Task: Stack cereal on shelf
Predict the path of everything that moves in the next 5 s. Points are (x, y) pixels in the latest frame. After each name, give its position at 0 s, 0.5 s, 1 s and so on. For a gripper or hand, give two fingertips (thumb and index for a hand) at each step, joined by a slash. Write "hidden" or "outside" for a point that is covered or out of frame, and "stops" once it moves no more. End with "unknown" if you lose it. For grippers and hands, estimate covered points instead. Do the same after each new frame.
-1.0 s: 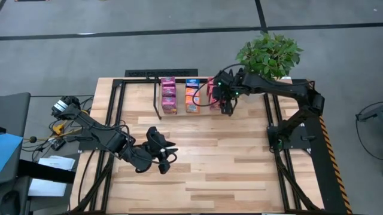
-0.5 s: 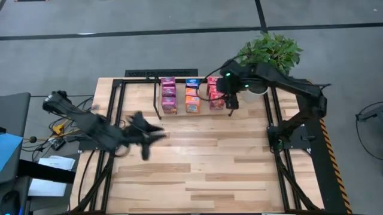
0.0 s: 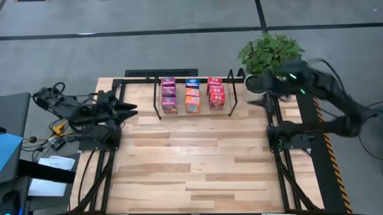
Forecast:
human hand: outside outside outside outside outside outside outside (0, 212)/(7, 204) (1, 203)/(14, 199) (2, 199)/(18, 197) (2, 199)/(18, 197)
robot's left gripper: (138, 105)/(138, 110) (136, 115)/(134, 120) (141, 123)/(140, 127) (148, 132)/(147, 136) stops
robot's right gripper: (245, 103)/(245, 89) (253, 120)/(249, 109) (243, 130)/(240, 121) (240, 133)/(239, 125) (237, 136)/(238, 128) stops

